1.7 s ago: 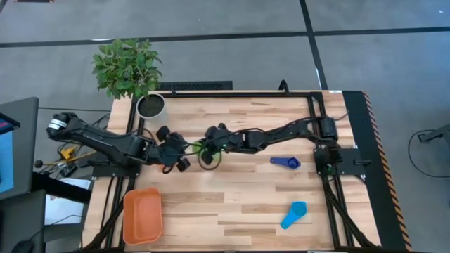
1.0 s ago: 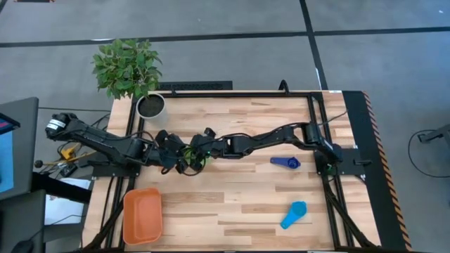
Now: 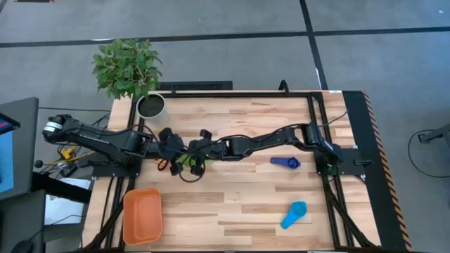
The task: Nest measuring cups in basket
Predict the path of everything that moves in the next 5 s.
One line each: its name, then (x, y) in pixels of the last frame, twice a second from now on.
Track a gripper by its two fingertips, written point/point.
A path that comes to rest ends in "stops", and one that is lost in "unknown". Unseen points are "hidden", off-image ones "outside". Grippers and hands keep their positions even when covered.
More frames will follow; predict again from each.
green measuring cup: (188, 161) (177, 157) (167, 154) (169, 149) (170, 149) (169, 151) (169, 151) (169, 148) stops
robot's left gripper: (182, 152)/(182, 152) (165, 143)/(165, 143) (158, 142)/(158, 142) (159, 140)/(159, 140) (159, 140)/(159, 140) (160, 143)/(161, 144) (161, 144)/(163, 149) (154, 144)/(158, 147) (157, 144)/(161, 147) (158, 144)/(162, 147) (161, 143)/(165, 146)
robot's right gripper: (186, 153)/(187, 152) (168, 145)/(168, 145) (162, 146)/(162, 145) (161, 142)/(161, 141) (165, 142)/(165, 141) (165, 145)/(165, 145) (165, 144)/(166, 143) (166, 140)/(167, 139) stops

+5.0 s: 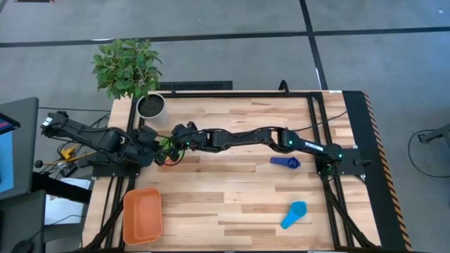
green measuring cup: (171, 147) (170, 148) (169, 149) (167, 153) (164, 160) stops
robot's left gripper: (161, 143)/(165, 146) (162, 145)/(166, 148) (163, 144)/(163, 145) (162, 148)/(163, 148) (158, 153)/(158, 153) (154, 153)/(155, 153) (152, 152)/(155, 155) (155, 152)/(158, 155) (163, 177)/(163, 177) stops
robot's right gripper: (169, 139)/(169, 138) (169, 140)/(169, 139) (168, 145)/(169, 143) (168, 148)/(169, 147) (165, 150)/(166, 146) (165, 151)/(169, 143) (167, 152)/(171, 144) (173, 168)/(175, 160) (192, 173)/(193, 169) (224, 193)/(224, 193) (221, 184)/(221, 184)

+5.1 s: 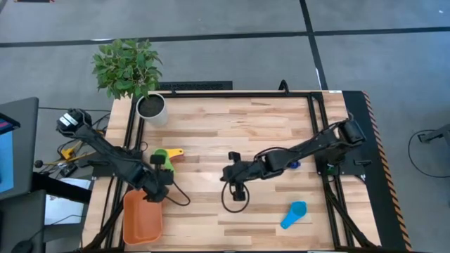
light blue measuring cup: (295, 214) (295, 214) (295, 214) (295, 214) (295, 214) (295, 214) (295, 214) (295, 214) (285, 208) (258, 193) (231, 178)
robot's left gripper: (166, 179)/(166, 179) (175, 167)/(175, 167) (177, 155)/(177, 155) (185, 152)/(185, 152) (196, 164)/(196, 164) (199, 163)/(199, 163) (199, 157)/(199, 158) (197, 155)/(198, 158) (197, 155)/(198, 158) (202, 157)/(203, 160) (207, 161)/(208, 167)
robot's right gripper: (221, 181)/(221, 181) (224, 171)/(224, 171) (223, 169)/(223, 168) (237, 155)/(237, 154) (263, 155)/(263, 154) (284, 179)/(285, 179) (303, 199)/(309, 197) (304, 212)/(311, 209) (296, 203)/(297, 203) (259, 177)/(259, 177) (223, 164)/(223, 163)

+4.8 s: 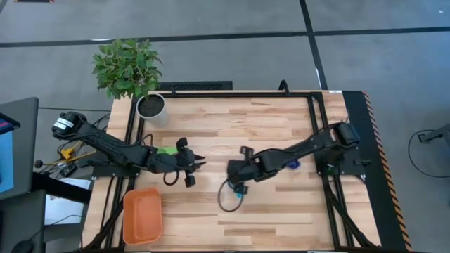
light blue measuring cup: (236, 181) (224, 172) (213, 163) (210, 161) (209, 160) (207, 157) (179, 161) (172, 160) (164, 159) stops
robot's left gripper: (205, 158)/(206, 161) (207, 158)/(208, 167) (206, 149)/(209, 157) (206, 149)/(208, 153) (206, 147)/(206, 148) (205, 146)/(205, 146) (176, 150)/(176, 150) (155, 147)/(155, 147) (155, 149)/(156, 149) (159, 164)/(161, 168) (157, 178)/(157, 178)
robot's right gripper: (234, 171)/(234, 170) (214, 158)/(215, 157) (210, 153)/(210, 152) (208, 154)/(209, 153) (207, 154)/(207, 153) (210, 152)/(211, 148) (211, 147)/(215, 139) (211, 143)/(216, 136) (211, 145)/(216, 137) (215, 150)/(220, 142) (219, 155)/(223, 148)

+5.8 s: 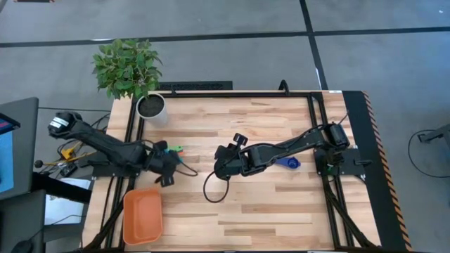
dark blue measuring cup: (287, 162) (287, 162) (287, 162) (287, 162) (287, 162) (287, 162) (282, 168) (258, 188) stops
robot's left gripper: (175, 165)/(175, 165) (178, 153)/(178, 153) (184, 151)/(184, 152) (197, 159)/(197, 159) (199, 158)/(199, 161) (199, 155)/(200, 160) (201, 157)/(203, 163) stops
robot's right gripper: (221, 155)/(224, 149) (221, 155)/(224, 149) (232, 153)/(235, 148) (260, 162)/(263, 158) (273, 165)/(277, 162) (288, 163)/(294, 158) (294, 175)/(298, 172) (264, 180)/(267, 177) (270, 191)/(273, 188) (268, 185)/(272, 182) (243, 175)/(245, 172)

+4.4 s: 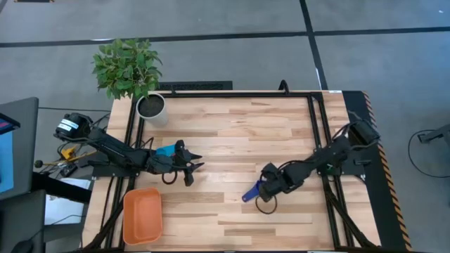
dark blue measuring cup: (256, 190) (257, 189) (258, 189) (258, 189) (258, 189) (257, 191) (257, 191) (252, 186) (242, 175) (234, 166) (230, 162)
robot's left gripper: (203, 157)/(204, 163) (203, 157)/(205, 163) (204, 156)/(206, 161) (203, 156)/(205, 161) (203, 155)/(205, 161) (202, 155)/(204, 160) (202, 155)/(204, 160) (202, 155)/(204, 160) (206, 154)/(207, 160) (217, 146)/(219, 153) (222, 146)/(223, 154)
robot's right gripper: (270, 188)/(273, 185) (245, 174)/(247, 171) (260, 180)/(263, 177) (261, 198)/(268, 190) (256, 190)/(265, 182) (254, 197)/(263, 186) (258, 194)/(264, 184) (257, 191)/(261, 184) (238, 176)/(241, 168) (232, 168)/(234, 159) (230, 167)/(232, 158)

